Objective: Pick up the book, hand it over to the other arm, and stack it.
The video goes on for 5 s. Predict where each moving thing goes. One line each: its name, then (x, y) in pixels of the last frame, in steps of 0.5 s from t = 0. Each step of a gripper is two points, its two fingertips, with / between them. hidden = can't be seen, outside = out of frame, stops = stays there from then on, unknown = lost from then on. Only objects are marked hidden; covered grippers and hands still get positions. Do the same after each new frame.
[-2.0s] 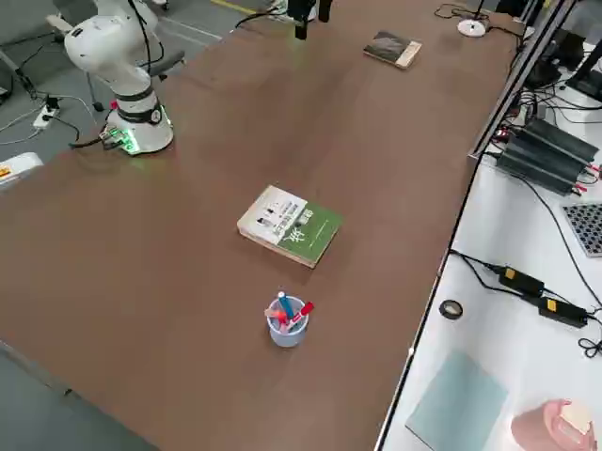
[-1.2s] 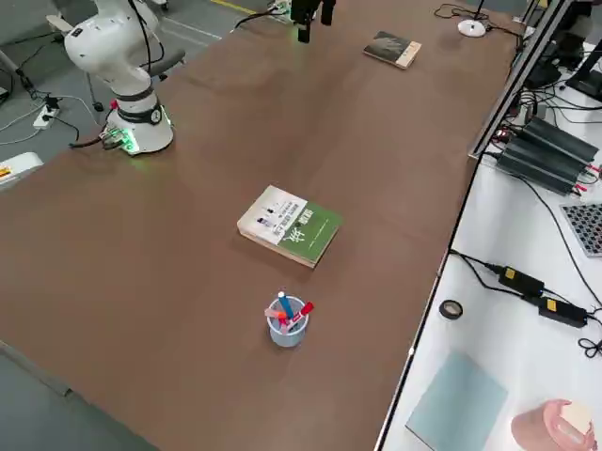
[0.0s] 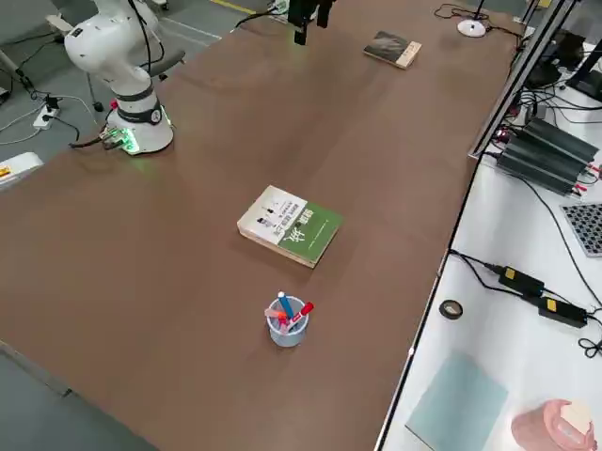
robot's left gripper: outside outside outside outside (422, 7)/(428, 6) (420, 14)/(427, 14) (418, 23)/(424, 24) (416, 28)/(422, 30) (415, 30)/(421, 34) (413, 34)/(419, 39) (412, 37)/(417, 42)

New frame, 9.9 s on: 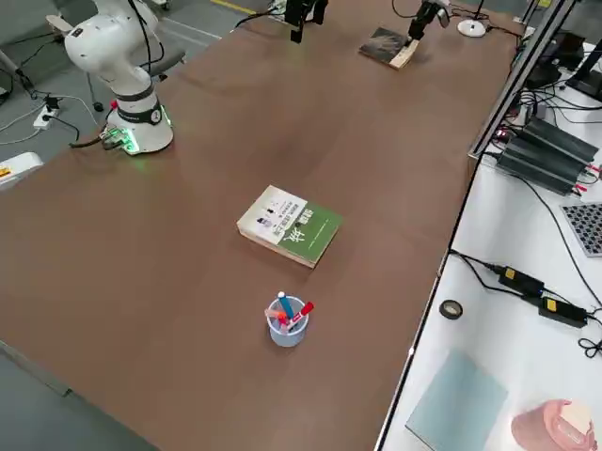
dark book with beige band: (389, 48) (391, 44) (395, 34) (398, 24) (400, 17) (402, 10) (393, 15) (384, 23) (377, 33) (370, 42) (366, 46)
robot's left gripper: (409, 43)/(409, 43) (412, 35)/(412, 35) (414, 26)/(414, 27) (423, 12)/(423, 12) outside outside (423, 4)/(423, 5) (415, 12)/(415, 12) (413, 18)/(412, 18) (402, 26)/(402, 27) (397, 37)/(397, 38)
robot's right gripper: (296, 40)/(316, 23) (296, 40)/(316, 23) (296, 40)/(316, 23) (296, 40)/(316, 23) (296, 40)/(316, 23) (296, 40)/(316, 23) (295, 40)/(315, 22) (296, 40)/(316, 22) (305, 41)/(324, 18) (317, 53)/(333, 24) (325, 68)/(337, 33)

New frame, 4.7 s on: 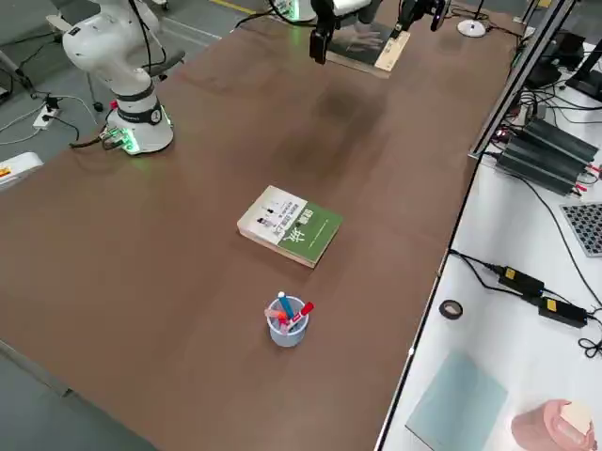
dark book with beige band: (367, 46) (365, 46) (363, 45) (361, 46) (358, 50) (355, 53) (354, 54) (355, 52) stops
robot's left gripper: (400, 32)/(399, 32) (396, 38)/(396, 39) (397, 37)/(397, 37) (396, 35)/(396, 36) (394, 37)/(394, 37) (387, 42)/(387, 42) (386, 42)/(386, 43) (389, 39)/(389, 40) stops
robot's right gripper: (320, 60)/(334, 28) (328, 72)/(339, 35) (335, 81)/(343, 41) (341, 95)/(348, 54) (348, 102)/(354, 64) (344, 114)/(353, 80) (341, 118)/(353, 88) (342, 110)/(355, 83) (342, 101)/(355, 74) (340, 90)/(353, 63) (340, 88)/(353, 61)

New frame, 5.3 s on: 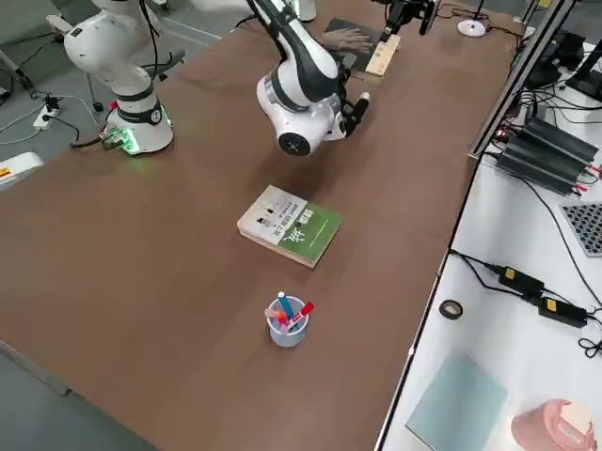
dark book with beige band: (357, 48) (357, 48) (357, 48) (357, 48) (357, 48) (357, 49) (353, 51) (348, 53) (337, 60) (323, 71) (310, 93)
robot's left gripper: (390, 36)/(390, 37) (390, 36)/(390, 37) (390, 36)/(390, 37) (390, 36)/(390, 36) (390, 36)/(390, 37) (392, 31)/(389, 40) (397, 22)/(391, 42) (407, 12)/(400, 38) (428, 8)/(426, 31) (437, 6)/(441, 18) outside
robot's right gripper: (340, 84)/(353, 57) (341, 80)/(354, 53) (342, 76)/(354, 50) (345, 70)/(352, 54) (348, 64)/(350, 60) (347, 63)/(349, 59) (346, 61)/(348, 57) (341, 63)/(343, 58) (334, 70)/(336, 65) (319, 82)/(322, 77) (307, 101)/(309, 95)

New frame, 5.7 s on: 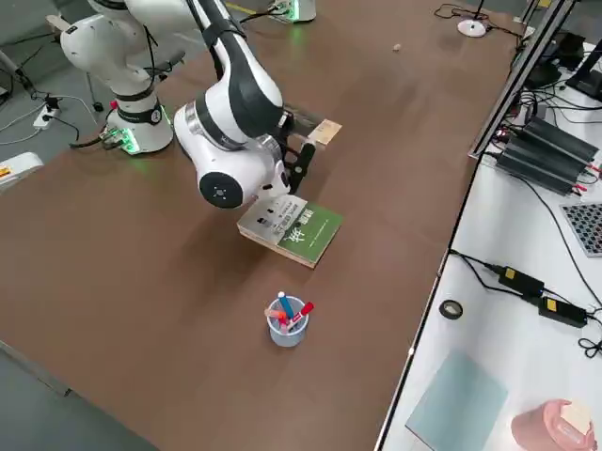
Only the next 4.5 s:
dark book with beige band: (293, 123) (287, 141) (282, 159) (279, 175) (280, 188) (282, 197) (285, 199) (286, 202) (286, 206) (286, 211)
robot's right gripper: (289, 129)/(291, 124) (278, 150)/(280, 145) (274, 171)/(276, 165) (269, 182)/(271, 176) (269, 194)/(271, 189) (271, 204)/(272, 199) (272, 204)/(274, 199) (271, 206)/(273, 201) (271, 212)/(273, 207) (272, 215)/(274, 211)

